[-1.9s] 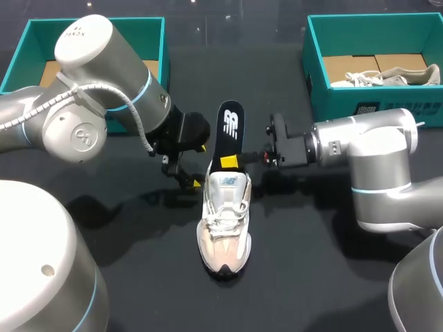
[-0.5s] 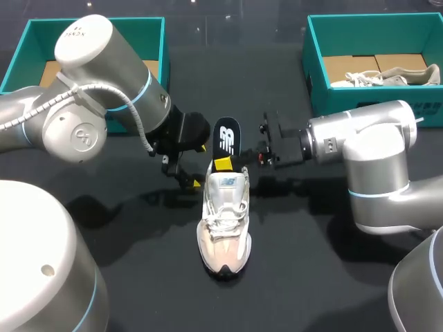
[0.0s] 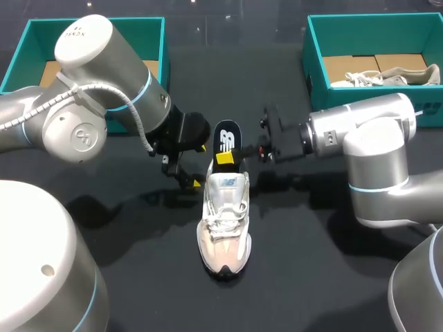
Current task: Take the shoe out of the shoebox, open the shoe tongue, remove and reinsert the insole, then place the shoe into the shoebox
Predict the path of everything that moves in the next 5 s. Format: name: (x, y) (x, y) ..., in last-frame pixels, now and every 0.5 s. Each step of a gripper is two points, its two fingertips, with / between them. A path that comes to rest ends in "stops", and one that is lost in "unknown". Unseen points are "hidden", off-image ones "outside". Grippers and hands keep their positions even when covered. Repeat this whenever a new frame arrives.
black insole with white logo: (226, 183) (226, 200) (226, 201) (226, 202) (226, 204) (225, 211) stops
robot's right gripper: (216, 160)/(217, 159) (215, 178)/(215, 178) (213, 176)/(214, 173) (211, 164)/(212, 161) (214, 160)/(215, 158) (211, 175)/(212, 175) (209, 168)/(211, 164) (217, 161)/(217, 160) (210, 173)/(210, 173) (209, 162)/(213, 157) (215, 156)/(220, 150)

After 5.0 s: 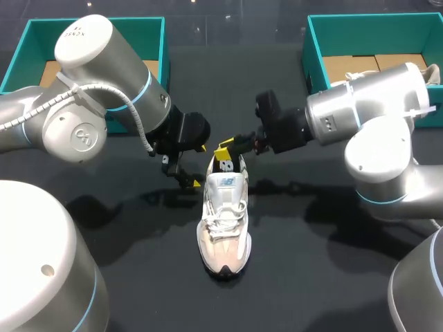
robot's left gripper: (201, 154)/(197, 185) (201, 154)/(197, 185) (197, 149)/(192, 180) (177, 133)/(170, 165) (157, 124)/(149, 159) (153, 122)/(142, 156) (138, 111)/(121, 142) (123, 104)/(102, 135) (115, 104)/(94, 135) (109, 103)/(87, 134) (109, 103)/(87, 134)
robot's right gripper: (215, 156)/(220, 150) (219, 149)/(224, 143) (232, 139)/(237, 134) (249, 126)/(253, 123) (258, 121)/(258, 121) (248, 129)/(249, 129) (237, 134)/(238, 134) (229, 152)/(229, 152) (224, 155)/(224, 155) (215, 163)/(215, 163) (220, 168)/(221, 168)

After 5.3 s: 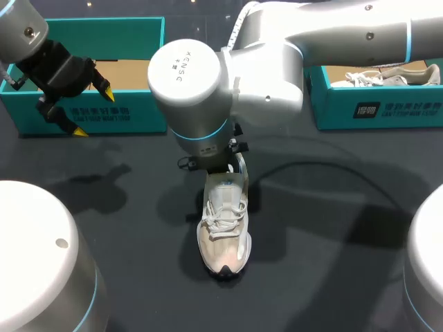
robot's right gripper: (218, 174)/(218, 173) (223, 172)/(223, 171) (229, 171)/(230, 171) (232, 170)/(232, 170) (233, 171)/(233, 171) (232, 170)/(233, 170) (238, 175)/(238, 175) (230, 175)/(230, 175) (234, 170)/(234, 170) (232, 185)/(232, 185) (229, 174)/(229, 174)

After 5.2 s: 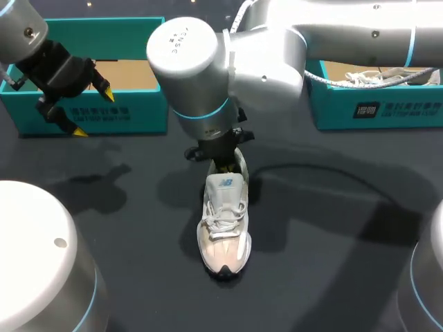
robot's right gripper: (227, 167)/(227, 167) (228, 175)/(229, 175) (214, 185)/(236, 183) (206, 186)/(244, 183) (206, 193)/(244, 191) (204, 201)/(244, 198) (203, 215)/(241, 213) (220, 220)/(237, 219) (218, 199)/(232, 198) (224, 194)/(233, 193) (221, 194)/(229, 193)

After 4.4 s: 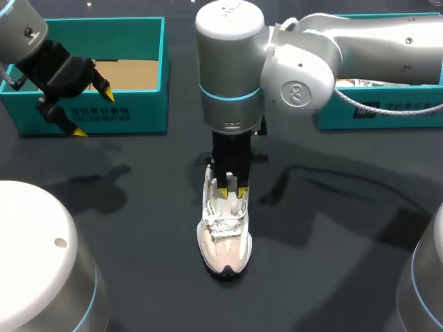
robot's right gripper: (227, 195)/(236, 194) (220, 194)/(227, 193) (213, 177)/(226, 173) (208, 165)/(234, 141) (219, 167)/(227, 138) (226, 159)/(218, 131) (223, 159)/(220, 129) (223, 160)/(221, 130) (225, 167)/(224, 137) (226, 171)/(225, 145) (223, 164)/(223, 155)

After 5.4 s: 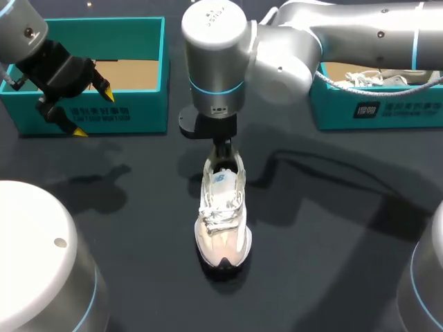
white and beige sneaker: (223, 206) (251, 169) (280, 131) (309, 93) (319, 77) (358, 38) (383, 12) (403, 7) (424, 6) (410, 6) (397, 6)
black insole with white logo: (223, 208) (251, 171) (280, 133) (308, 96) (318, 80) hidden hidden hidden hidden hidden hidden
robot's right gripper: (223, 157)/(223, 152) (244, 123)/(243, 117) (264, 109)/(264, 103) (309, 43)/(309, 38) (318, 31)/(318, 25) outside outside outside outside outside outside

